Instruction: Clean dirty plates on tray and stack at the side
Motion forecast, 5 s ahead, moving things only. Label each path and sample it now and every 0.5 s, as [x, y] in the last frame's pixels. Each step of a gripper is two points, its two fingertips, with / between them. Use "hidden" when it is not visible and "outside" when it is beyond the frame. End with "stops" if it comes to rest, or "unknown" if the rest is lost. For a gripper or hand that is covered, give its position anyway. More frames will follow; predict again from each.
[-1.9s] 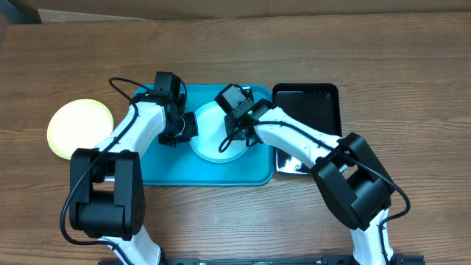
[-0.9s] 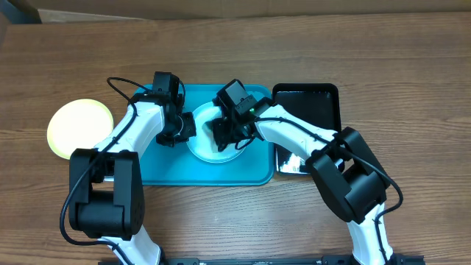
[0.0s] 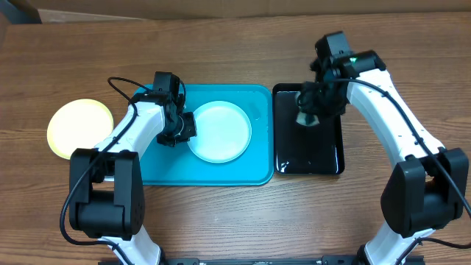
light blue plate: [219, 132] [219, 132] [219, 132] [220, 132] [222, 134] [221, 124] [222, 99] [256, 91] [285, 102] [291, 98] [264, 99]
green sponge: [307, 110] [314, 130] stops
robot's left gripper: [187, 137]/[188, 137] [187, 137]/[188, 137] [185, 137]/[190, 136] [185, 137]/[190, 136] [193, 137]/[193, 137] [189, 126]/[189, 126] [187, 98]/[187, 97] [225, 86]/[225, 86] [256, 91]/[257, 91] [267, 92]/[267, 92] [272, 98]/[272, 98]
robot's right gripper: [308, 111]/[308, 111] [316, 131]/[316, 131] [312, 130]/[319, 131] [313, 100]/[336, 104] [347, 88]/[380, 102] stops

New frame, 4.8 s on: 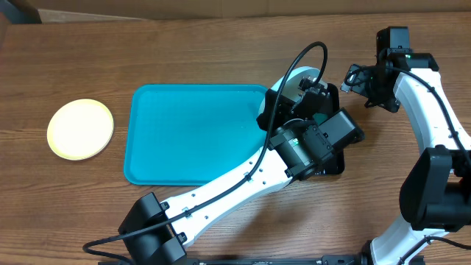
light blue plate: [294, 96] [219, 102] [144, 107] [81, 113] [69, 123] [71, 123] [79, 125] stops
robot's left gripper: [268, 92]/[268, 92] [255, 96]/[255, 96] [145, 88]/[146, 88] [59, 149]/[59, 149] [50, 156]/[50, 156] [52, 152]/[52, 152] [53, 158]/[62, 137] [94, 127]/[112, 102] [142, 112]/[167, 96] stops
robot's right gripper: [347, 88]/[380, 102] [347, 88]/[380, 102] [347, 88]/[380, 102] [347, 88]/[380, 102] [347, 88]/[380, 102] [347, 88]/[380, 102] [347, 88]/[380, 102] [347, 88]/[380, 102] [347, 88]/[380, 102] [347, 88]/[380, 102] [336, 75]/[372, 87]

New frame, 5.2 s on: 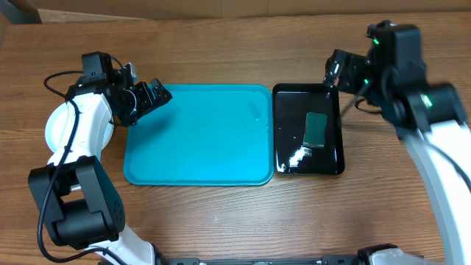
robot's left gripper: [145, 112]/[170, 96] [145, 112]/[170, 96] [145, 112]/[170, 96] [145, 112]/[170, 96] [145, 112]/[170, 96] [145, 112]/[170, 96] [145, 112]/[170, 96] [145, 112]/[170, 96] [141, 112]/[168, 96] [135, 81]/[175, 75] [126, 126]/[169, 122]
robot's right gripper: [330, 66]/[371, 75] [379, 100]/[429, 99] [369, 139]/[412, 132] [350, 145]/[387, 139] [340, 150]/[375, 148] [337, 153]/[376, 146] stops

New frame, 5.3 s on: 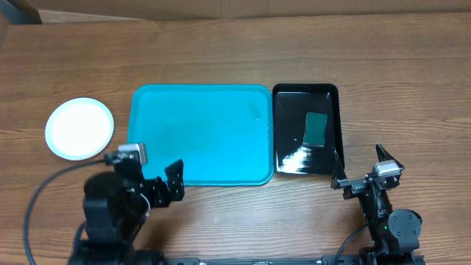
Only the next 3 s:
robot's left gripper: [142, 165]/[180, 162] [130, 140]/[171, 146] [124, 145]/[163, 146] [134, 155]/[173, 155] stops

